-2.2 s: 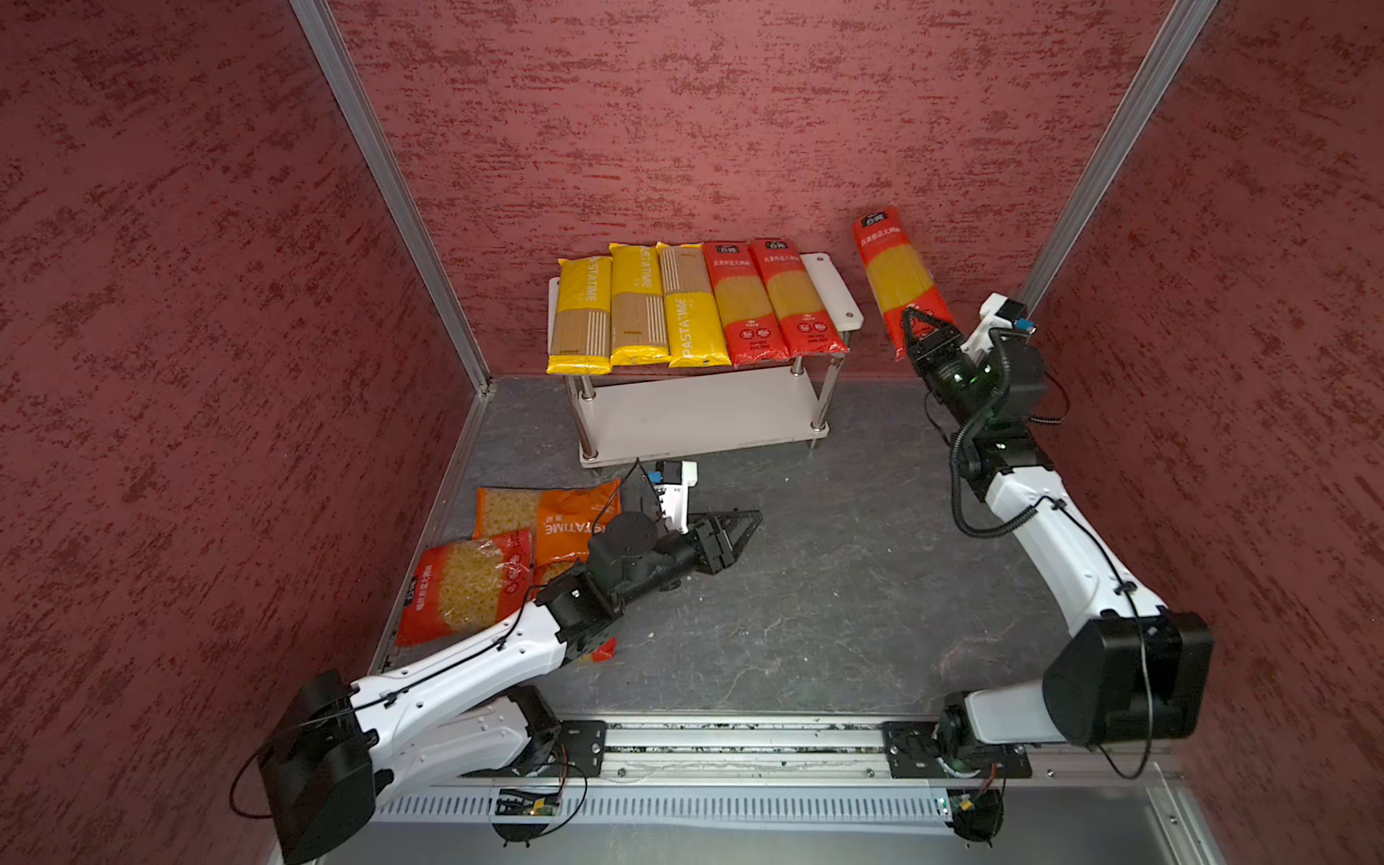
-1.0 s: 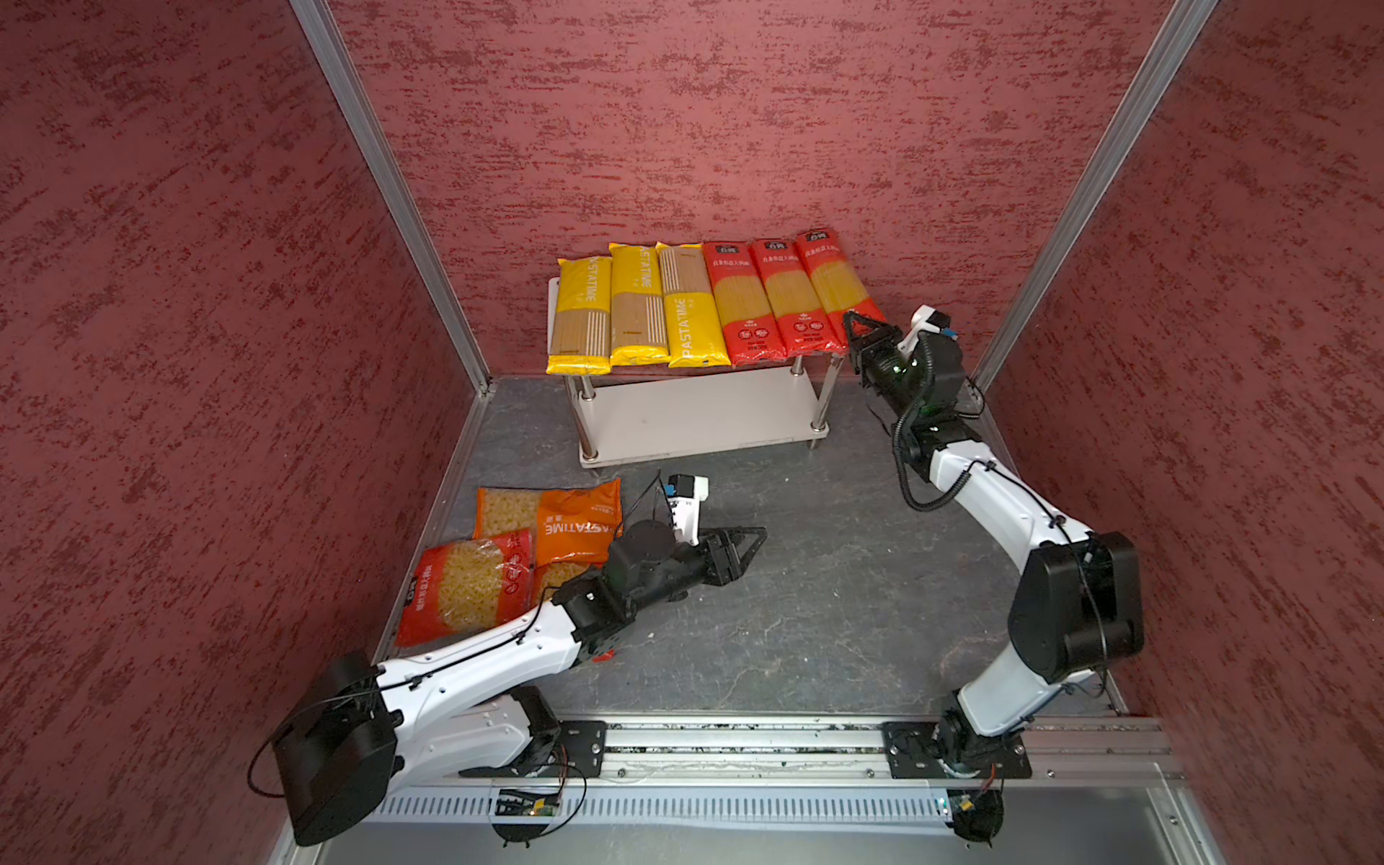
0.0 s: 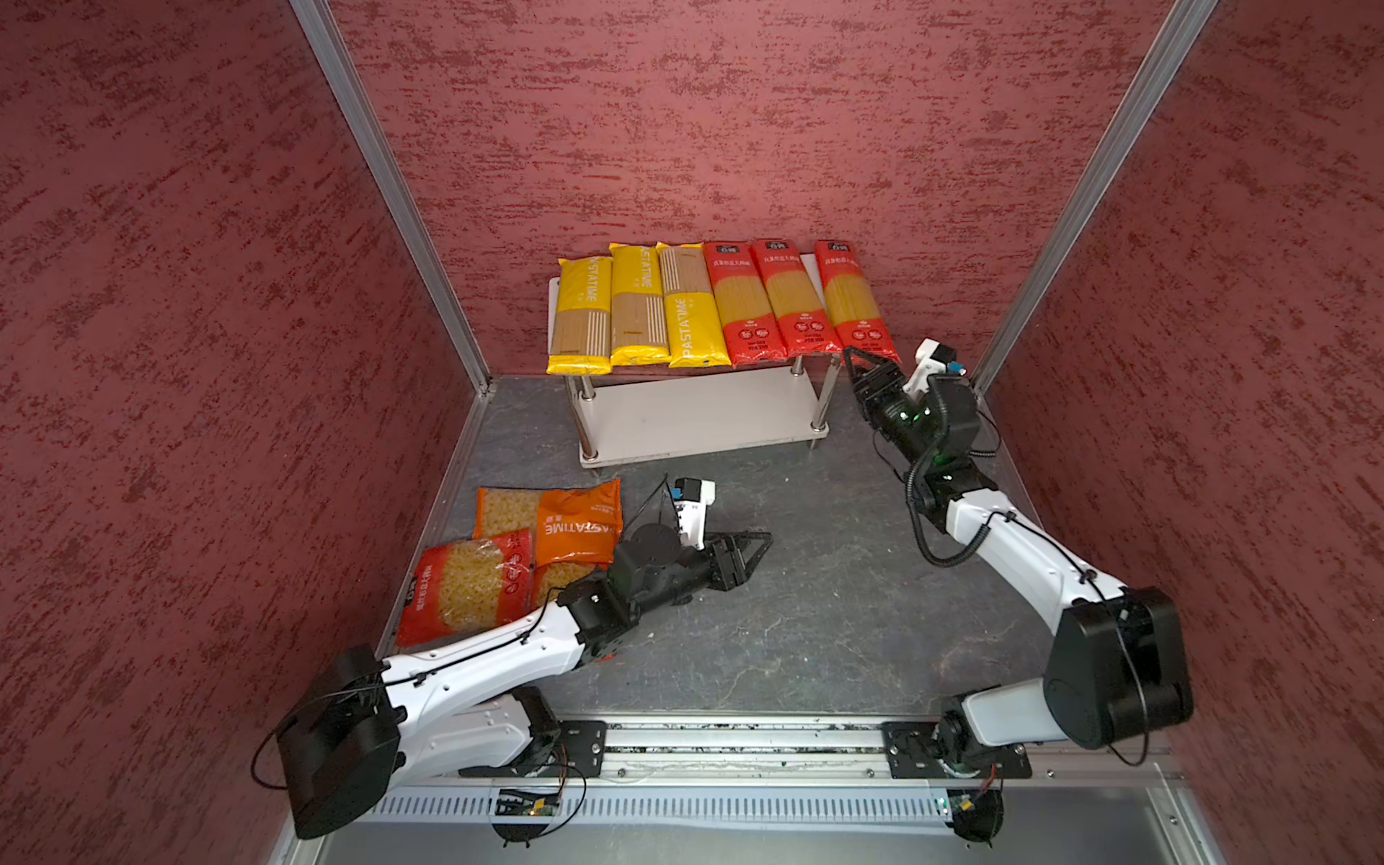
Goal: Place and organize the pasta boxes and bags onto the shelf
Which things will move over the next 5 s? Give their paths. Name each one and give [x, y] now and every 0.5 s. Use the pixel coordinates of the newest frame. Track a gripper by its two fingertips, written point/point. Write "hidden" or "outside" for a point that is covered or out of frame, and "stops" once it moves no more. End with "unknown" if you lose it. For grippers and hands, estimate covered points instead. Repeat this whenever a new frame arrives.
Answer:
robot's left gripper: [751, 538]/[771, 539] [756, 541]/[776, 543] [758, 544]/[781, 548] [772, 555]/[796, 560] [765, 548]/[789, 553] [762, 547]/[787, 552] [760, 550]/[785, 555] [757, 551]/[781, 557] [700, 534]/[727, 533] [596, 558]/[626, 543] [580, 574]/[611, 557]
robot's right gripper: [847, 349]/[852, 366] [852, 377]/[857, 393] [863, 422]/[868, 437] [882, 380]/[887, 398] [879, 340]/[881, 363] [868, 333]/[868, 343] [851, 320]/[851, 325] [848, 328]/[850, 348] [846, 398]/[850, 415] [722, 522]/[739, 533] [629, 574]/[649, 580]

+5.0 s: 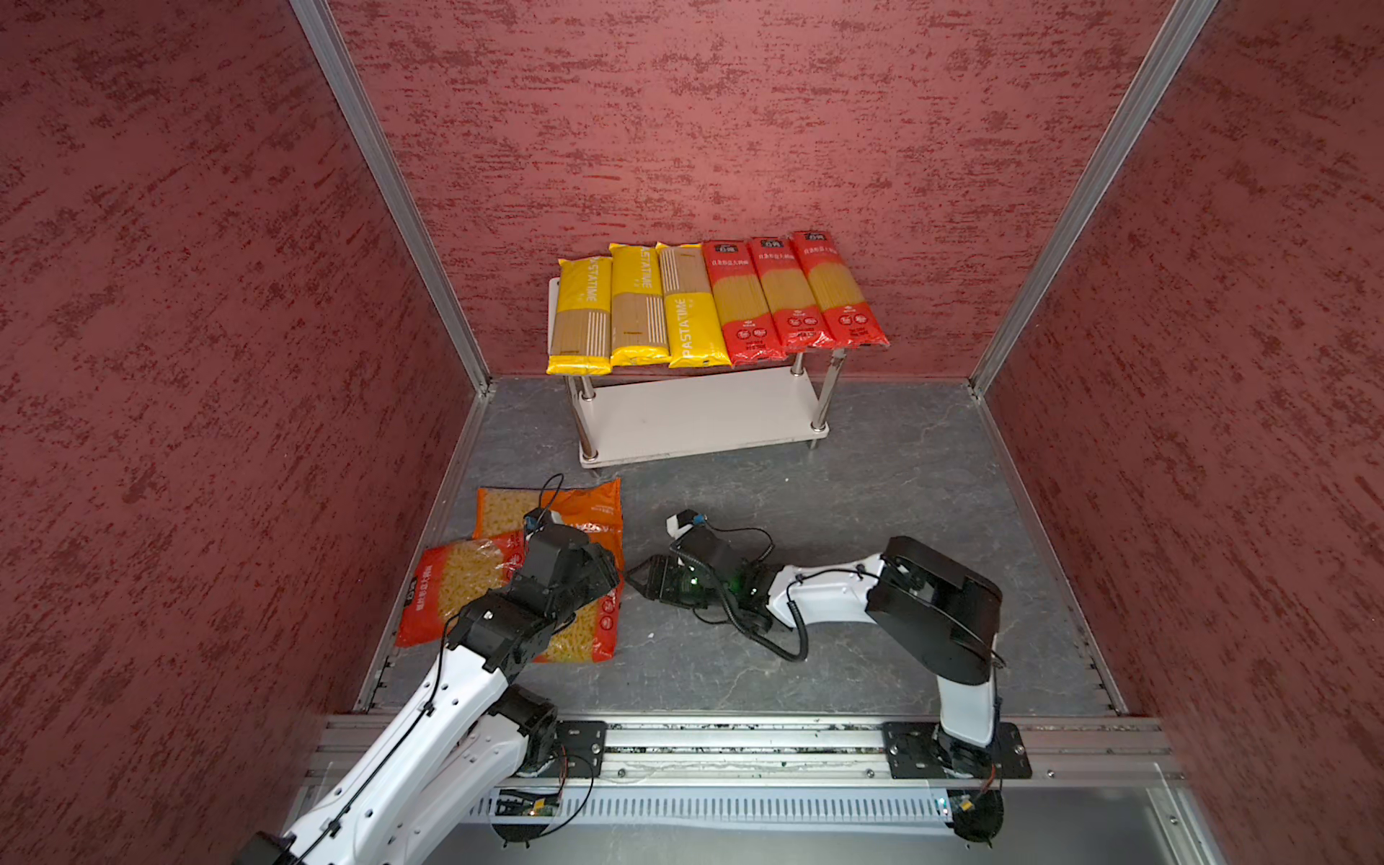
red short pasta bag: [556, 612] [556, 612] [556, 612] [608, 616] [696, 590] [696, 590] [694, 590] [694, 590] [709, 596] [726, 602] [737, 603]
robot's left gripper: [580, 574]/[611, 557] [587, 573]/[619, 558] [589, 572]/[621, 558] [610, 564]/[644, 555] [644, 565]/[679, 561] [652, 554]/[686, 549] [657, 565]/[690, 560] [628, 617]/[663, 607] [649, 616]/[680, 605] [696, 543]/[727, 538] [666, 594]/[698, 586]
robot's right gripper: [629, 574]/[649, 580] [598, 592]/[616, 598] [607, 597]/[610, 598] [664, 596]/[664, 596] [739, 536]/[752, 534] [774, 583]/[793, 589] [739, 611]/[758, 620] [721, 549]/[741, 554] [735, 572]/[743, 574] [722, 646]/[735, 646] [771, 580]/[791, 584]

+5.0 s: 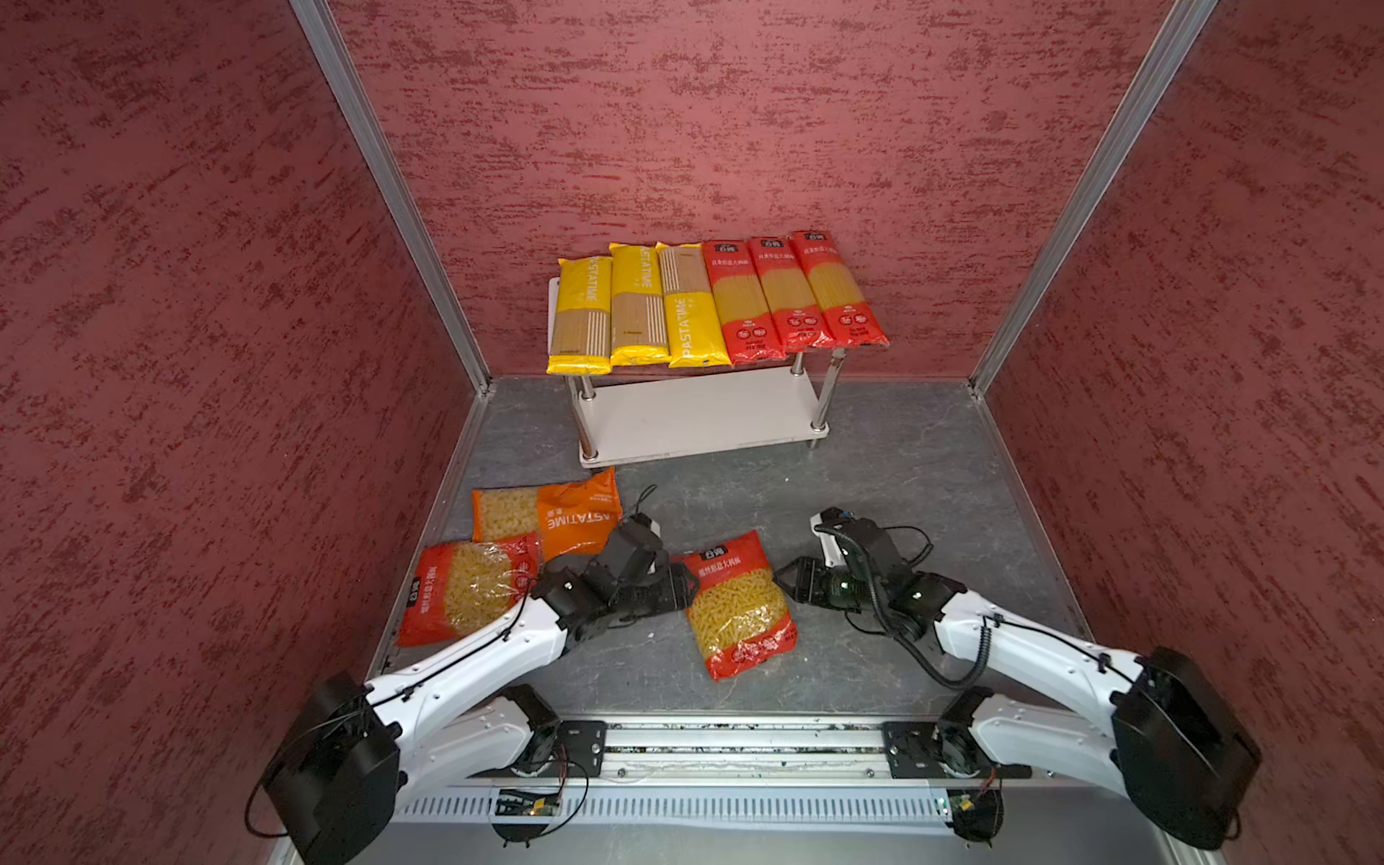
red short pasta bag: [737, 603] [737, 603] [731, 595] [709, 550] [684, 492] [681, 450] [680, 450] [672, 450] [655, 441] [644, 428] [647, 428]
robot's left gripper: [667, 594]/[699, 587] [692, 622]/[715, 616] [695, 604]/[702, 602] [681, 556]/[683, 556] [651, 479]/[653, 479] [652, 452]/[653, 451] [649, 446]/[652, 446] [644, 443]/[648, 442] [628, 440]/[653, 431] [628, 453]/[654, 444] [631, 469]/[656, 460]
robot's right gripper: [771, 580]/[791, 584] [758, 592]/[767, 594] [752, 584]/[753, 584] [729, 536]/[730, 536] [701, 466]/[703, 466] [702, 432]/[710, 434] [721, 472]/[736, 481] [702, 479]/[705, 482] [688, 446]/[688, 446] [677, 419]/[678, 420] [686, 430]/[687, 430]

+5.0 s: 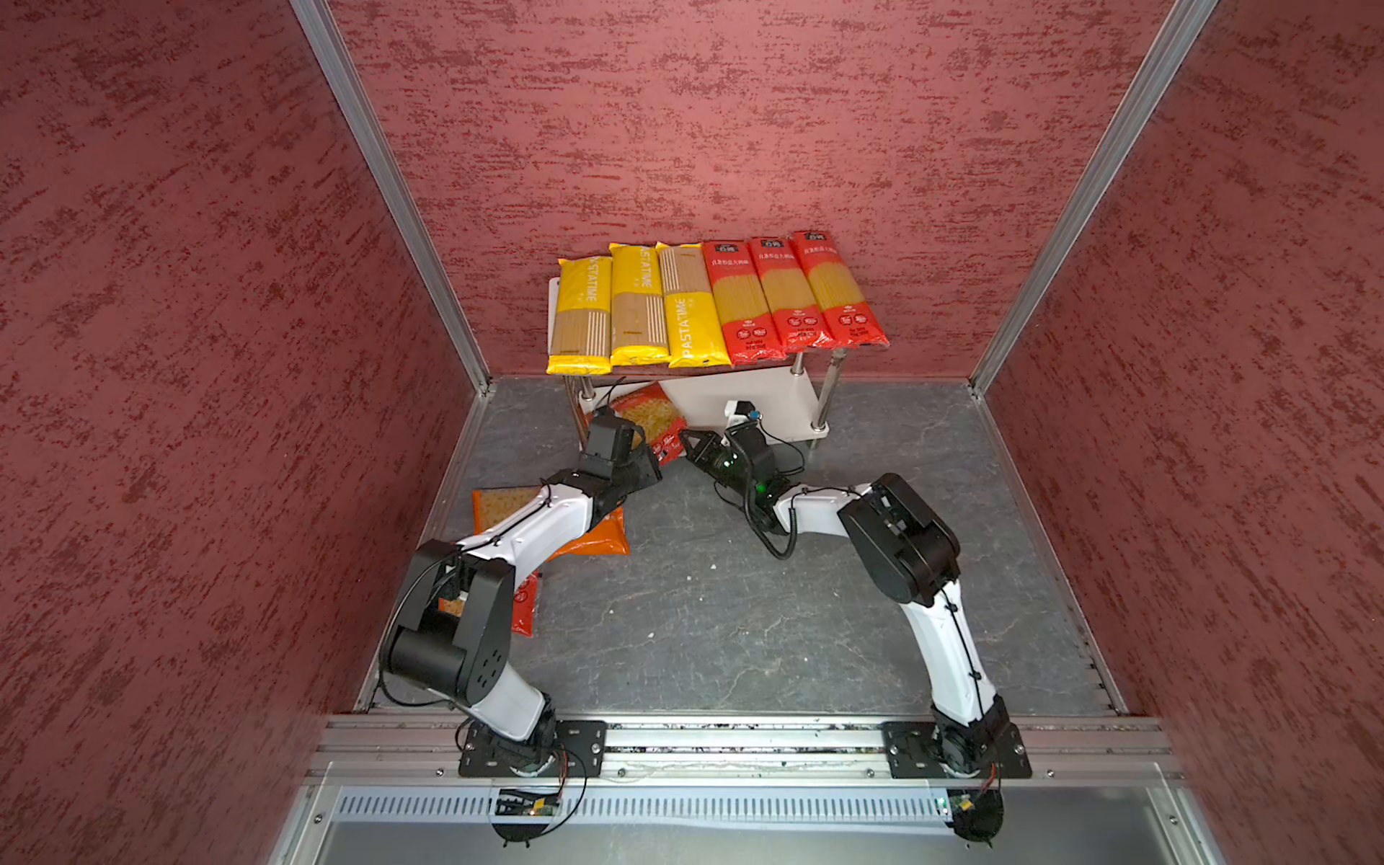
robot's left gripper: [631, 469]/[656, 460] [634, 458]/[660, 450] [643, 494]/[669, 486] [627, 469]/[651, 459] [622, 465]/[647, 456] [626, 479]/[651, 471] [578, 513]/[606, 503] [572, 534]/[600, 523] stops
robot's right gripper: [686, 430]/[687, 430] [683, 446]/[683, 446] [673, 435]/[673, 435] [680, 452]/[680, 452] [665, 434]/[665, 434] [690, 428]/[695, 435] [682, 409]/[690, 417] [664, 400]/[668, 405] [654, 397]/[659, 402] [663, 406]/[671, 416] [683, 425]/[692, 435]

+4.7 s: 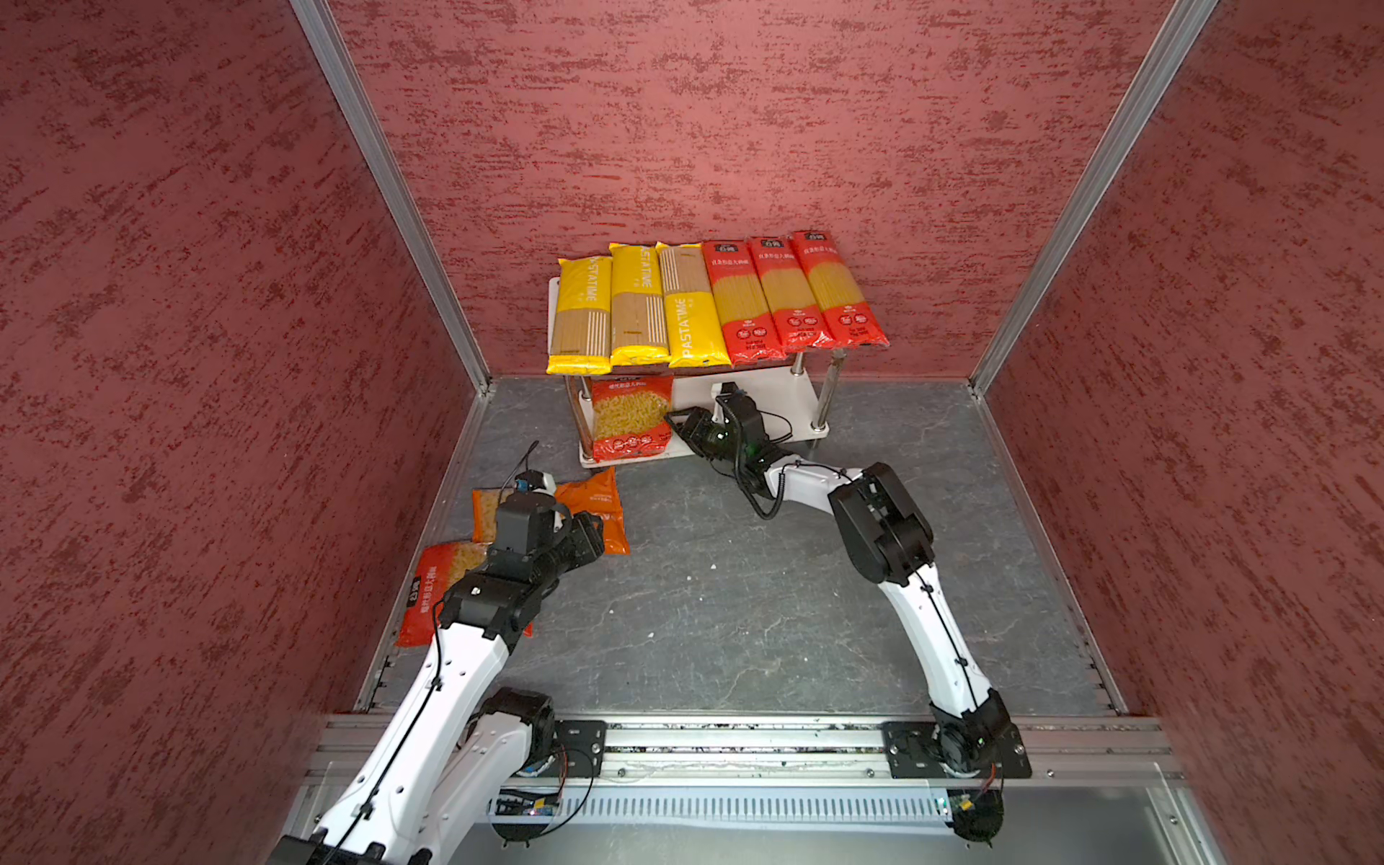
red short pasta bag: [471, 588] [471, 588] [471, 588] [471, 588] [471, 588] [471, 588] [471, 588] [471, 588] [471, 589] [492, 596] [616, 579]
robot's left gripper: [572, 533]/[600, 522] [588, 537]/[615, 527] [601, 539]/[629, 530] [601, 538]/[629, 528] [605, 550]/[632, 538] [600, 567]/[631, 555] [556, 584]/[586, 563] [525, 562]/[558, 538] [526, 553]/[559, 530] [528, 543]/[561, 521] [570, 527]/[606, 514]
robot's right gripper: [671, 412]/[680, 422] [692, 459]/[703, 469] [722, 483]/[770, 482] [751, 500]/[777, 507] [693, 567]/[718, 570] [682, 581]/[705, 583] [672, 586]/[694, 589] [563, 596]/[583, 595] [529, 593]/[545, 594] [539, 605]/[539, 605] [651, 605]/[651, 605]

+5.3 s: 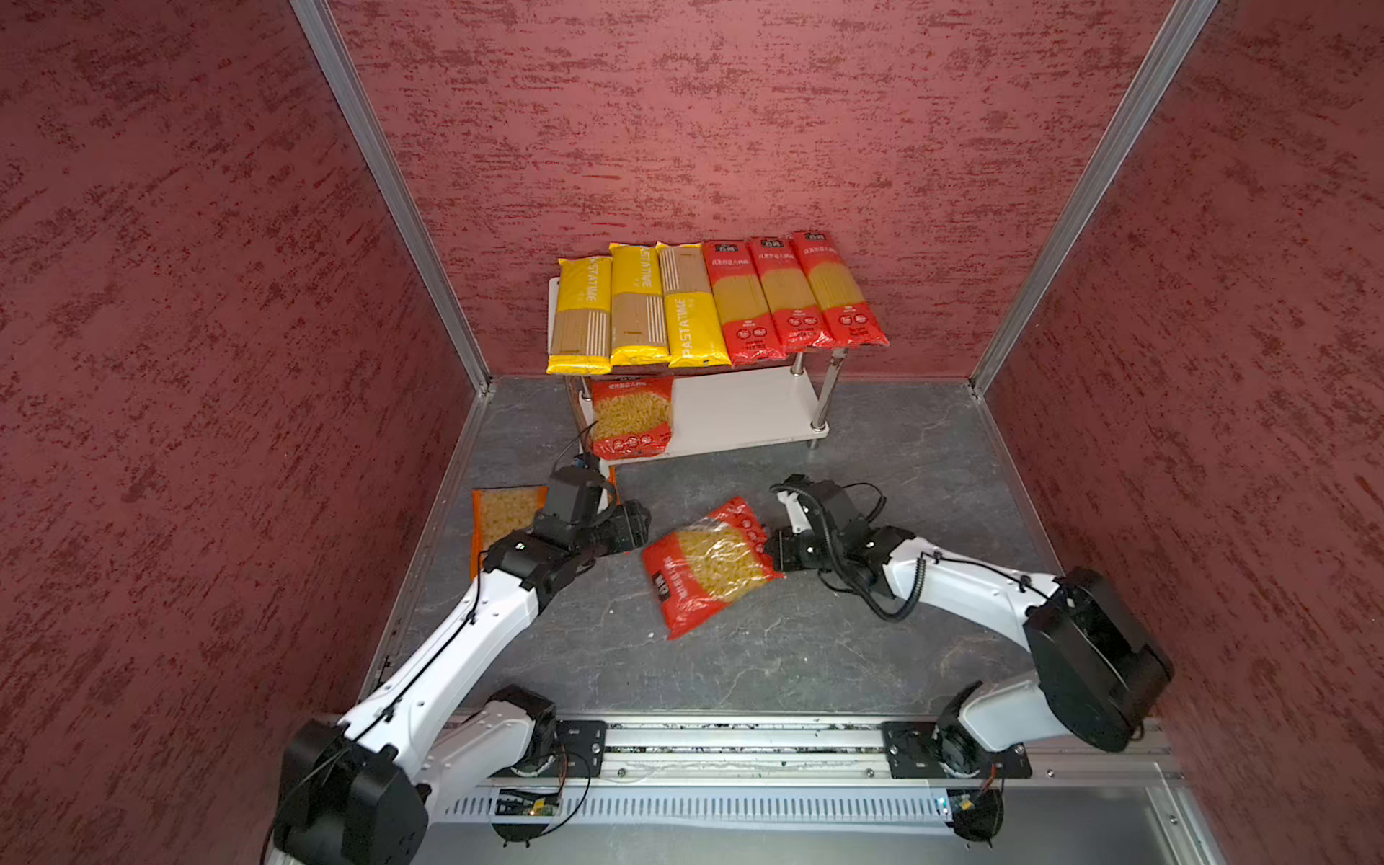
red short pasta bag: [709, 562] [748, 545] [746, 545] [750, 545] [748, 549] [734, 582] [729, 595] [732, 588] [737, 555] [721, 481] [705, 415]
robot's left gripper: [615, 524]/[649, 517] [659, 518]/[693, 516] [703, 511]/[734, 511] [741, 590]/[775, 593] [722, 607]/[755, 598] [691, 570]/[721, 557] [683, 588]/[715, 578] [701, 601]/[714, 598] [711, 567]/[715, 567] [701, 454]/[704, 454] [685, 411]/[687, 411]
robot's right gripper: [764, 548]/[765, 548] [777, 572]/[801, 580] [759, 580]/[778, 596] [761, 486]/[785, 491] [728, 492]/[749, 495] [750, 571]/[771, 574] [760, 578]/[783, 584] [753, 586]/[759, 588] [759, 559]/[760, 559] [746, 441]/[746, 441] [725, 398]/[729, 400]

